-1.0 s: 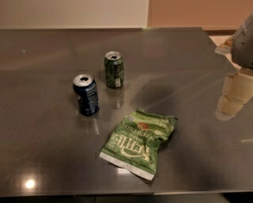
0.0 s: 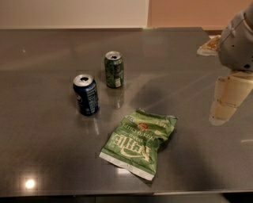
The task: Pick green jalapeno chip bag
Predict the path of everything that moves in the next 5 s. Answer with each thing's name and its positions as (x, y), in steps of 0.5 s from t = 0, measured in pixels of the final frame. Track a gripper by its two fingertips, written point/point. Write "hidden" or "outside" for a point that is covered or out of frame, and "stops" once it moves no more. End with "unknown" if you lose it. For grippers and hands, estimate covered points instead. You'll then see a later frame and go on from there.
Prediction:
green jalapeno chip bag: (138, 143) (138, 143) (138, 143) (138, 143) (138, 143) (138, 143) (138, 143) (139, 143) (142, 144) (146, 135) (151, 123)
robot gripper: (198, 52)/(215, 123) (183, 62)/(209, 136) (168, 72)/(203, 148) (154, 83)/(195, 159) (140, 93)/(183, 166) (133, 98)/(173, 164) (130, 101)/(169, 162) (130, 107)/(164, 159) (134, 122)/(153, 149) (143, 121)/(152, 136) (151, 113)/(156, 122)

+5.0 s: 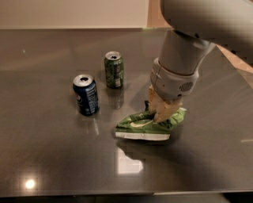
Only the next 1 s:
green jalapeno chip bag: (151, 123) (152, 103) (150, 80)
robot gripper: (151, 113)/(156, 122) (155, 91)/(160, 101) (155, 67)/(162, 78)

